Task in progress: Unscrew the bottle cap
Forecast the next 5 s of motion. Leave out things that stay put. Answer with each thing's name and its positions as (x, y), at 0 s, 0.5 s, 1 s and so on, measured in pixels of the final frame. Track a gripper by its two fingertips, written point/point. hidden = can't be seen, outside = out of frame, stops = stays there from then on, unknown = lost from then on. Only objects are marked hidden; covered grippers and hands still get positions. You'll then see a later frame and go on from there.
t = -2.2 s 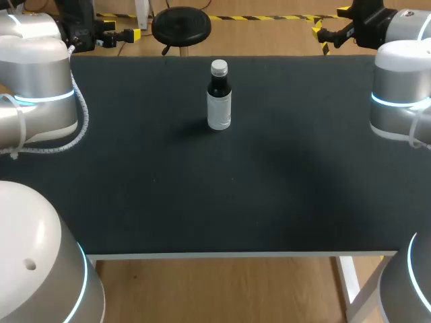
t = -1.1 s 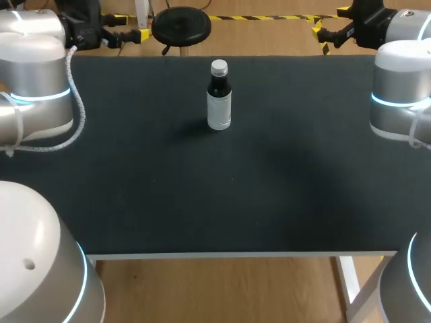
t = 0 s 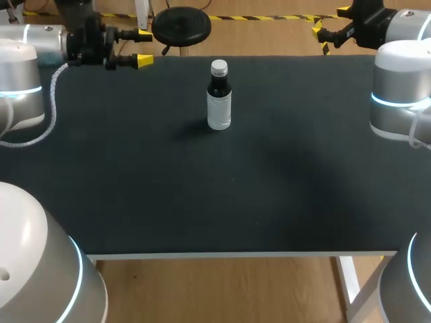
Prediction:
robot's left gripper: (152, 35)/(152, 54) (155, 37)/(153, 56) (184, 55)/(180, 76) (205, 62)/(200, 82) (217, 67)/(211, 86) (227, 67)/(219, 86) (233, 67)/(223, 86) (231, 70)/(226, 81) (233, 67)/(223, 85) (230, 70)/(225, 79) (226, 68)/(222, 77)

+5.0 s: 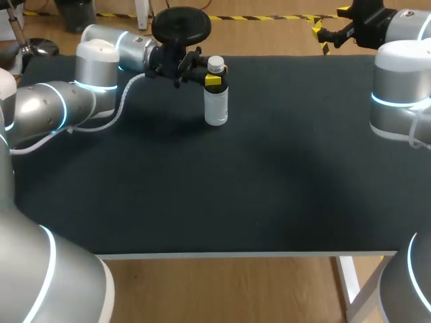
robot's right gripper: (313, 29)/(335, 12) (313, 29)/(335, 12) (313, 29)/(335, 12) (284, 27)/(305, 12) (246, 56)/(264, 40) (227, 67)/(242, 48) (216, 71)/(231, 53) (207, 72)/(222, 53) (202, 71)/(217, 53) (201, 70)/(216, 53) (206, 65)/(212, 57)

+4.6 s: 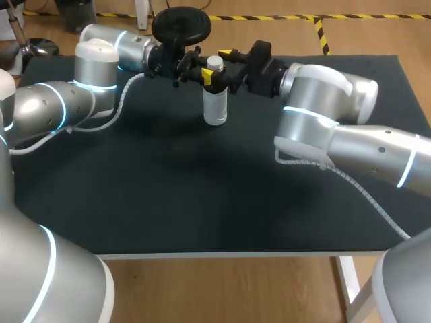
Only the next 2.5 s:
white bottle cap: (215, 63) (213, 64) (215, 62) (224, 49) (260, 49) (288, 71)
robot's right gripper: (202, 70)/(216, 54) (206, 65)/(212, 57) (210, 63)/(214, 55) (214, 56)/(214, 47) (258, 46)/(255, 38) (292, 78)/(289, 71)

